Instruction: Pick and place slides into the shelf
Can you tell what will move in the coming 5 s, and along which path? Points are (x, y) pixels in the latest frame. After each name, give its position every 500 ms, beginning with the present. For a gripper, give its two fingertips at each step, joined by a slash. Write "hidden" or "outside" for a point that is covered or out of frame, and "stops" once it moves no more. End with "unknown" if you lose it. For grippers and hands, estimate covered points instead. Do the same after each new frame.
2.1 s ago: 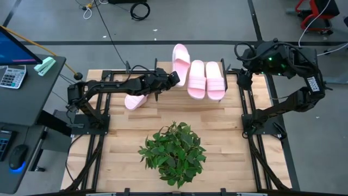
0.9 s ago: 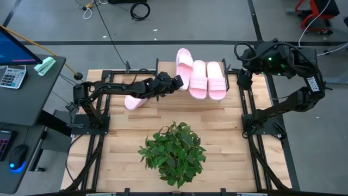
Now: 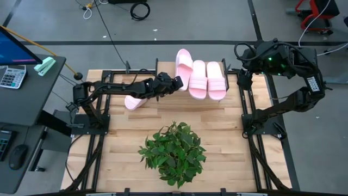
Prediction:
robot's left gripper: (180, 85)/(182, 84) (179, 85)/(182, 84) (180, 85)/(183, 83) (181, 87)/(185, 85) (180, 87)/(185, 83) (180, 85)/(184, 82) (180, 85)/(184, 81) (180, 85)/(185, 81) (181, 88)/(187, 84) (182, 92)/(188, 88) (183, 93)/(188, 89)

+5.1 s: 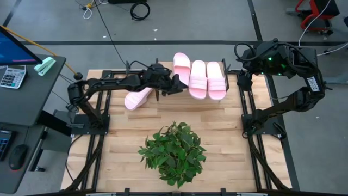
robot's left gripper: (183, 90)/(188, 87) (155, 76)/(161, 74) (129, 83)/(139, 84) (124, 87)/(133, 92) (129, 94)/(133, 104) (124, 102)/(130, 110) (124, 104)/(128, 113) (128, 109)/(132, 118) (129, 107)/(132, 116) (131, 103)/(134, 111) (127, 98)/(130, 103)
robot's right gripper: (231, 71)/(236, 61) (230, 73)/(235, 63) (227, 78)/(231, 69) (223, 85)/(228, 77) (222, 86)/(227, 78) (221, 85)/(226, 77) stops

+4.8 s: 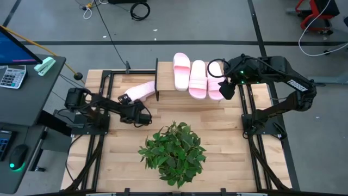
pink slide sandal: (139, 92) (138, 90) (137, 95) (140, 94) (145, 90) (152, 89) (165, 93) (167, 94) (174, 87) (176, 84) (170, 79)
robot's left gripper: (128, 99)/(132, 106) (126, 99)/(127, 101) (121, 101)/(122, 102) (119, 95)/(121, 97) (119, 89)/(121, 90) (130, 88)/(131, 90) (143, 93)/(143, 95) (145, 93)/(145, 95) (149, 84)/(150, 86) (152, 74)/(152, 76) (150, 67)/(149, 69)
robot's right gripper: (218, 84)/(224, 76) (218, 84)/(224, 76) (219, 84)/(224, 76) (219, 84)/(224, 76) (217, 85)/(222, 76) (207, 83)/(210, 73) (205, 86)/(206, 75) (202, 84)/(204, 74) (202, 84)/(204, 74) (202, 85)/(204, 75) (203, 89)/(204, 79)

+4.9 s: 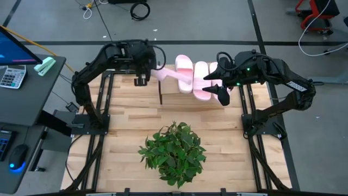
pink slide sandal: (170, 75) (173, 97) (171, 91) (167, 83) (168, 80) (168, 84) (168, 91) (166, 102) stops
robot's left gripper: (148, 65)/(148, 67) (154, 83)/(154, 85) (150, 91)/(149, 93) (147, 84)/(146, 85) (146, 80)/(146, 81) (147, 83)/(147, 84) (148, 87)/(147, 89) (146, 97)/(146, 98) stops
robot's right gripper: (202, 89)/(203, 79) (204, 90)/(205, 80) (204, 90)/(205, 80) (204, 90)/(205, 80) (202, 89)/(203, 80) (195, 79)/(196, 70) (186, 86)/(187, 78) (182, 88)/(183, 83) (180, 97)/(181, 90) (181, 98)/(182, 91) (183, 104)/(183, 96)

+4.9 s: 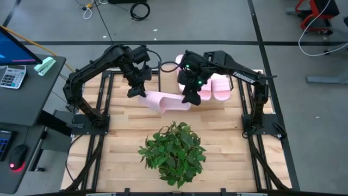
pink slide sandal: (165, 101) (164, 101) (164, 101) (164, 103) (163, 101) (163, 79) (176, 55) (189, 46) (190, 49) (185, 57) (173, 66)
robot's left gripper: (145, 95)/(145, 97) (146, 95)/(145, 96) (145, 95)/(145, 97) (144, 92)/(144, 95) (142, 70)/(142, 76) (131, 50)/(134, 57) (128, 48)/(132, 54) (127, 48)/(131, 52) (129, 46)/(132, 50) (131, 43)/(134, 46) (137, 48)/(140, 51)
robot's right gripper: (183, 103)/(183, 95) (183, 105)/(183, 97) (183, 102)/(184, 100) (183, 103)/(183, 100) (182, 101)/(183, 99) (179, 85)/(180, 83) (194, 63)/(196, 61) (206, 59)/(208, 58) (207, 68)/(209, 67) (189, 75)/(190, 76) (176, 81)/(177, 82)

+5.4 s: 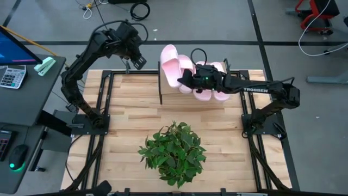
pink slide sandal: (172, 66) (171, 68) (166, 69) (167, 69) (167, 69) (170, 69) (172, 71) (172, 73) (172, 74) stops
robot's left gripper: (138, 54)/(141, 57) (146, 50)/(148, 53) (149, 50)/(151, 53) stops
robot's right gripper: (178, 79)/(179, 80) (176, 79)/(177, 81) (169, 79)/(170, 81) (170, 80)/(171, 82) (171, 81)/(172, 83) (175, 80)/(176, 82) (175, 82)/(176, 84) (173, 82)/(176, 85) (171, 82)/(174, 86) (174, 84)/(179, 87) (175, 88)/(180, 91)

